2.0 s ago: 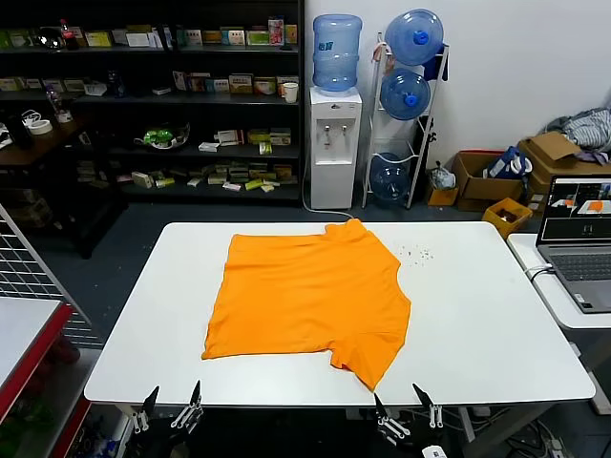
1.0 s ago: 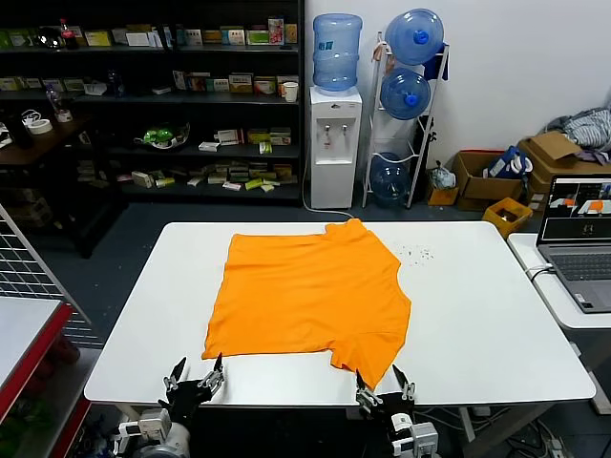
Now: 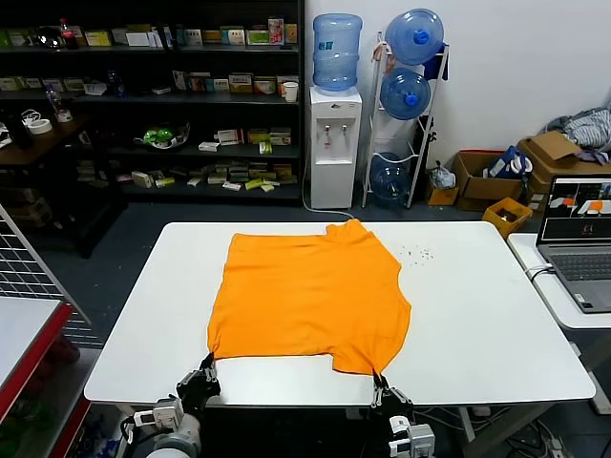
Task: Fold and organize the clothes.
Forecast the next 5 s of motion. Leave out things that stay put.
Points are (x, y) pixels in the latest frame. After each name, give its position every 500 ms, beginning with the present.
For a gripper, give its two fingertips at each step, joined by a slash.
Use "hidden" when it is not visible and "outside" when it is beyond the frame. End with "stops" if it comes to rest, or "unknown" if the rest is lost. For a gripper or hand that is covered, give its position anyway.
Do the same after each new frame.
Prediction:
orange T-shirt: (312, 299) (316, 314) (318, 320) (318, 311) (318, 303) (318, 298) (318, 298) (318, 298) (318, 298) (318, 300) (319, 311)
left gripper: (211, 353)/(214, 352) (209, 366)/(212, 366) (208, 365)/(213, 365) (208, 344)/(216, 344) (207, 322)/(220, 322) (202, 319)/(227, 318) (198, 334)/(231, 331) (199, 337)/(229, 335) (211, 336)/(223, 335) (214, 338)/(219, 337) (206, 341)/(216, 340)
right gripper: (373, 369)/(376, 370) (392, 382)/(395, 383) (400, 376)/(404, 377) (392, 344)/(401, 343) (385, 311)/(398, 310) (383, 299)/(408, 295) (394, 320)/(426, 318) (397, 329)/(424, 329) (406, 332)/(415, 332) (415, 335)/(419, 335) (420, 342)/(430, 342)

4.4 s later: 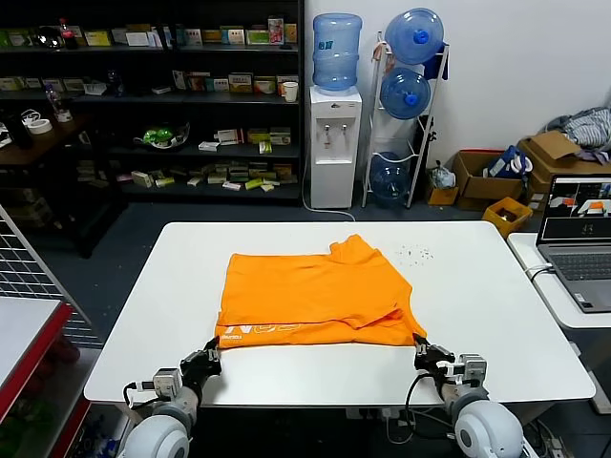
orange T-shirt: (318, 298) (319, 309) (320, 320) (321, 327) (321, 327) (321, 327) (321, 327) (321, 327) (321, 324) (320, 331) (320, 341)
left gripper: (216, 338)/(220, 336) (208, 341)/(216, 340) (200, 344)/(213, 343) (199, 335)/(216, 335) (208, 308)/(228, 308) (217, 281)/(240, 281) (227, 272)/(242, 272) (233, 272)/(238, 272) (232, 270)/(235, 270) (226, 282)/(229, 282) (227, 300)/(230, 300)
right gripper: (413, 334)/(416, 334) (419, 341)/(428, 341) (425, 348)/(439, 347) (418, 339)/(436, 338) (393, 307)/(410, 304) (367, 274)/(384, 271) (360, 263)/(371, 260) (364, 262)/(369, 260) (374, 258)/(376, 257) (387, 278)/(390, 278) (395, 302)/(398, 302)

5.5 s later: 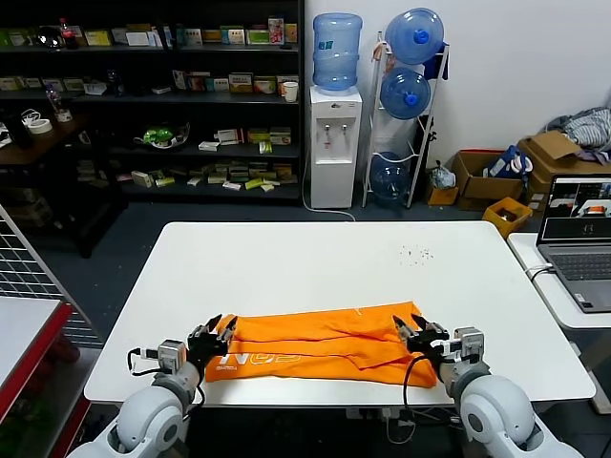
orange T-shirt: (321, 345) (321, 345) (323, 345) (325, 345) (284, 341) (243, 337) (202, 333) (217, 334) (233, 335) (239, 335) (239, 335)
left gripper: (221, 315)/(237, 316) (210, 324)/(243, 325) (218, 331)/(236, 331) (225, 338)/(230, 336) (189, 327)/(193, 326) (152, 317)/(156, 316) (116, 306)/(119, 305) (172, 305)/(177, 305) (229, 305)/(235, 304) (232, 305)/(251, 301) (183, 315)/(213, 310)
right gripper: (393, 316)/(411, 314) (391, 323)/(426, 322) (391, 324)/(426, 322) (391, 324)/(426, 323) (387, 322)/(421, 320) (382, 319)/(416, 317) (377, 317)/(411, 315) (376, 320)/(410, 318) (375, 322)/(409, 321) stops

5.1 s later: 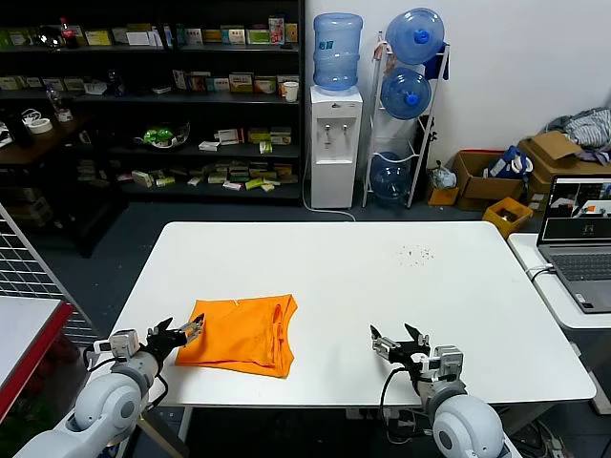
orange T-shirt: (239, 335) (239, 335) (239, 335) (239, 335) (234, 331) (195, 319) (148, 309) (189, 312) (240, 317) (273, 321) (307, 326)
left gripper: (172, 318)/(203, 313) (167, 323)/(198, 322) (183, 324)/(200, 324) (190, 325)/(196, 324) (188, 310)/(192, 309) (155, 289)/(159, 288) (111, 277)/(115, 277) (198, 288)/(202, 288) (280, 298)/(287, 297) (305, 296)/(318, 294) (329, 294)/(350, 291)
right gripper: (370, 325)/(405, 323) (370, 325)/(405, 324) (370, 327)/(405, 325) (370, 327)/(404, 326) (371, 326)/(405, 325) (373, 323)/(406, 321) (374, 322)/(408, 321) (378, 326)/(412, 326) (384, 329)/(419, 329) (393, 330)/(429, 328) (402, 331)/(440, 327)

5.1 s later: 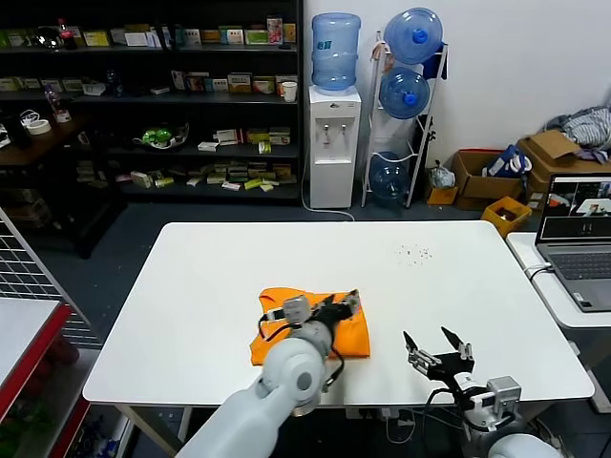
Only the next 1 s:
left gripper: (334, 294)/(356, 290) (222, 298)/(256, 296) (184, 317)/(222, 319)
right gripper: (404, 331)/(442, 326) (425, 325)/(463, 320) (430, 333)/(471, 326)

